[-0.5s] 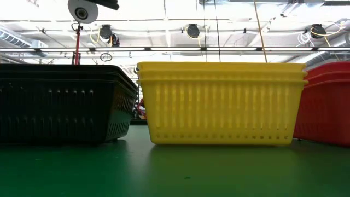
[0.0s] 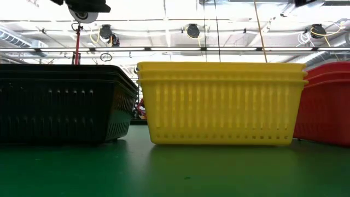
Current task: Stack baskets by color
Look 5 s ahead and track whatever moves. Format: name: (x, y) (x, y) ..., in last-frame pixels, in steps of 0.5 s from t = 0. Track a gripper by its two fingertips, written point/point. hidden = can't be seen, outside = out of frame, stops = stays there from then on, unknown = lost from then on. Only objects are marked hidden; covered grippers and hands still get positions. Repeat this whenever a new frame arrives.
robot's left gripper: (110, 8)/(106, 2) (101, 4)/outside (88, 19)/(88, 19) (81, 20)/(80, 20) (81, 22)/(80, 22) (81, 19)/(81, 18) (82, 16)/(81, 15) (82, 17)/(81, 16) (78, 32)/(77, 31) (68, 20)/(67, 19) (68, 23)/(66, 22)
robot's right gripper: outside (289, 26)/(289, 26) (292, 32)/(292, 32) (287, 46)/(287, 46) (282, 52)/(282, 52) (272, 58)/(272, 58) (269, 60)/(269, 60) (266, 64)/(266, 64) stops

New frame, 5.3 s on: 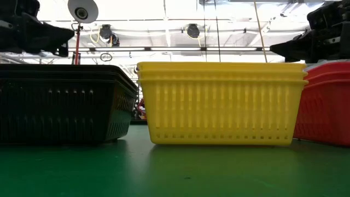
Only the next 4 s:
robot's left gripper: (72, 32)/(70, 31) (80, 47)/(78, 46) (82, 45)/(81, 45) (84, 51)/(83, 51) stops

